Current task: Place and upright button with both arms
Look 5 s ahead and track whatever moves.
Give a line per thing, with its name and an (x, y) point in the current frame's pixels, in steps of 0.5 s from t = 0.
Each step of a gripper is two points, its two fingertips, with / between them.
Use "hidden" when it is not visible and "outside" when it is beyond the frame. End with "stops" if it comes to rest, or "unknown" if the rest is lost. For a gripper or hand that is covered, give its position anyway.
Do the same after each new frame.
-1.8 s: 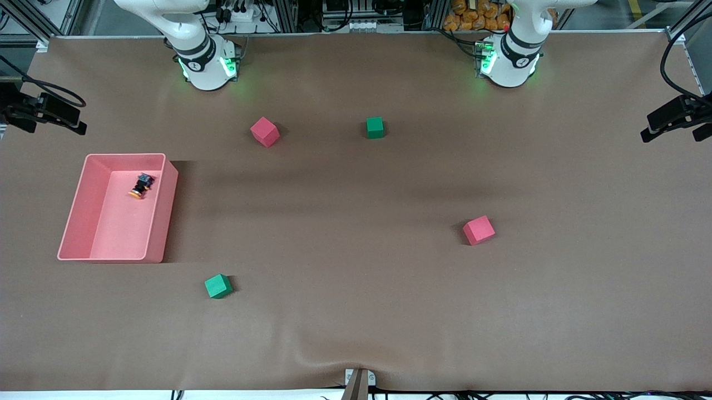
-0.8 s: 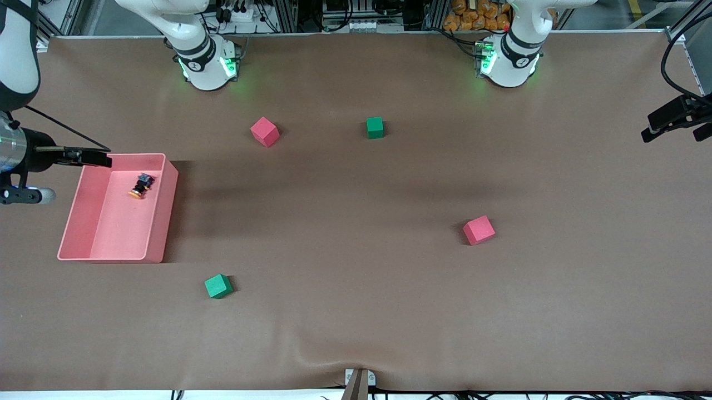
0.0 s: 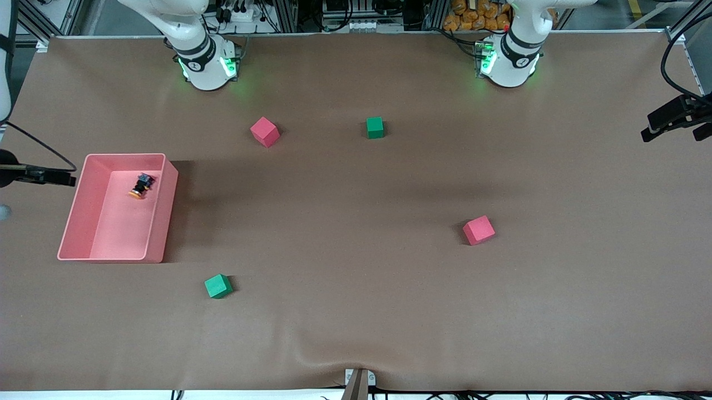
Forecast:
robot's right gripper: (35, 177)/(74, 181) (61, 196)/(95, 201) (102, 194)/(131, 200) (129, 187)/(153, 196) (120, 187)/(143, 196) (124, 187)/(147, 196) stops

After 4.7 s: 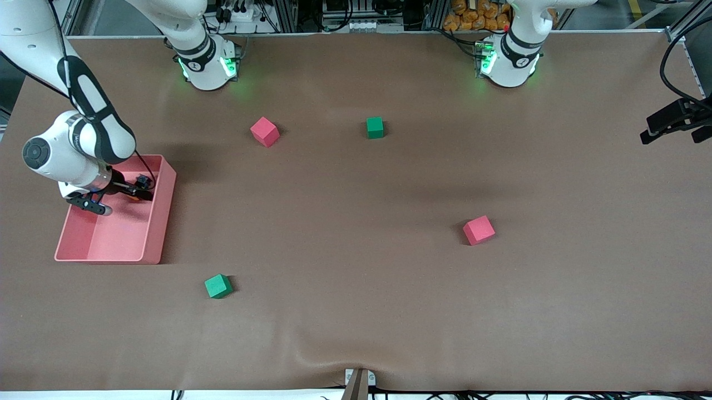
black button with orange cap: (139, 188) (139, 188) (139, 188) (137, 187) (131, 187) (114, 186) (114, 194) (177, 210) (265, 227) hidden hidden
robot's right gripper: (126, 189)/(149, 197) (126, 188)/(149, 196) (127, 185)/(150, 194) (134, 185)/(146, 190) (133, 186)/(143, 190) (113, 187)/(124, 190) (102, 190)/(115, 192) (173, 213)/(187, 210) (260, 232)/(273, 228) (325, 229)/(337, 223) (338, 222)/(349, 218)

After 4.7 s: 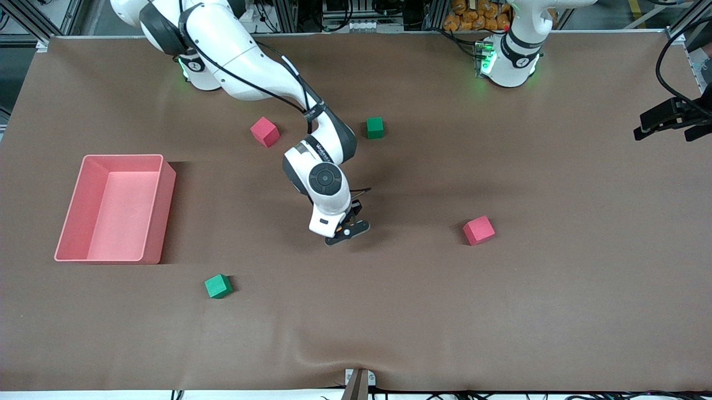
robot's left gripper: (638, 136)/(685, 136) (635, 136)/(682, 137) (624, 138)/(670, 140) (572, 151)/(613, 153) (501, 161)/(541, 161) (447, 178)/(485, 176) (406, 186)/(441, 185) (371, 193)/(403, 189) (353, 207)/(383, 201) (336, 206)/(364, 199) (341, 208)/(366, 201)
robot's right gripper: (335, 224)/(347, 219) (346, 215)/(358, 212) (341, 217)/(370, 210) (278, 229)/(313, 228) (195, 216)/(231, 221) (148, 192)/(186, 197) (87, 176)/(129, 174) (61, 157)/(106, 152) (46, 151)/(92, 147) (32, 148)/(75, 146) (44, 141)/(86, 140)

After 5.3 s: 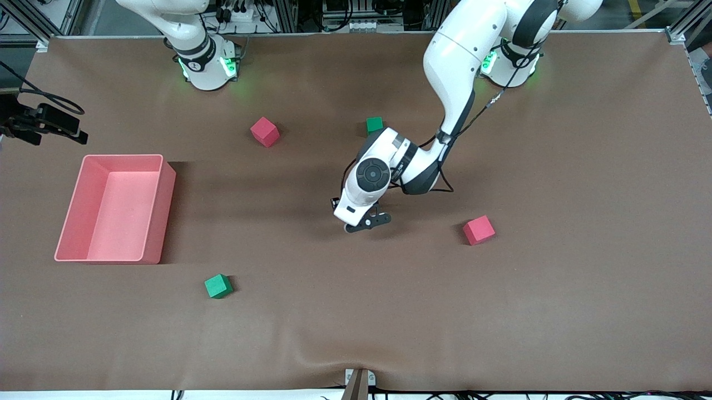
robot's left gripper: (341, 207)/(362, 201) (343, 209)/(363, 204) (346, 212)/(363, 207) (348, 212)/(361, 208) (348, 213)/(360, 209) (347, 219)/(360, 216) (340, 216)/(353, 210) (340, 209)/(352, 203) (353, 202)/(364, 194) (344, 196)/(355, 189) (347, 199)/(358, 193)
robot's right gripper: (42, 141)/(85, 140) (45, 142)/(89, 140) (33, 139)/(79, 138) (23, 131)/(70, 130) (23, 130)/(69, 129) (20, 129)/(66, 129) (18, 128)/(65, 124) (23, 122)/(69, 118) (28, 120)/(73, 120) stops

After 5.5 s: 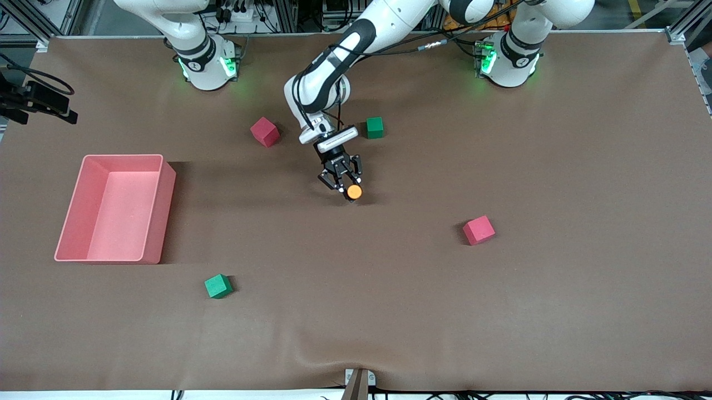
robot's left gripper: (350, 199)/(360, 193) (350, 201)/(361, 196) (352, 201)/(362, 196) (350, 200)/(361, 194) (347, 200)/(363, 192) (340, 198)/(363, 187) (328, 185)/(353, 175) (326, 172)/(351, 159) (327, 172)/(354, 156) (359, 195)/(390, 176) (389, 214)/(424, 196)
robot's right gripper: (30, 120)/(75, 119) (30, 120)/(75, 119) (30, 120)/(75, 119) (30, 120)/(75, 119) (23, 122)/(69, 122) (22, 123)/(68, 122) (20, 125)/(66, 124) (10, 126)/(58, 126) (8, 126)/(56, 126) (20, 130)/(69, 128) (17, 131)/(66, 130)

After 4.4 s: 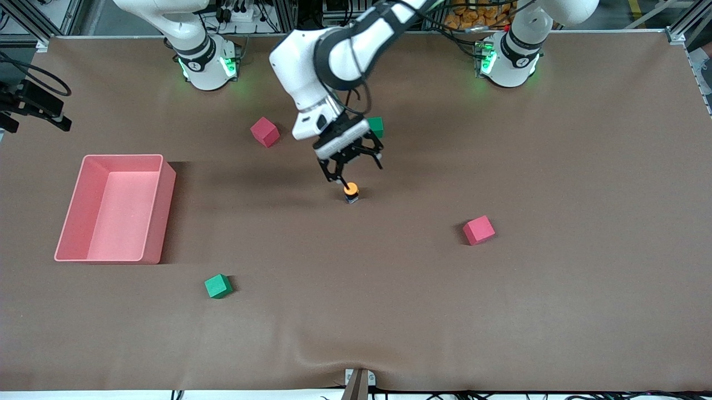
robot's left gripper: (348, 188)/(378, 169) (378, 210)/(411, 191) (432, 223)/(472, 209) (489, 214)/(531, 204) (565, 180)/(610, 171) (640, 146)/(689, 139) (642, 129)/(690, 124) (631, 135)/(677, 130) (631, 139)/(677, 135) (634, 146)/(681, 141) (633, 146)/(680, 141)

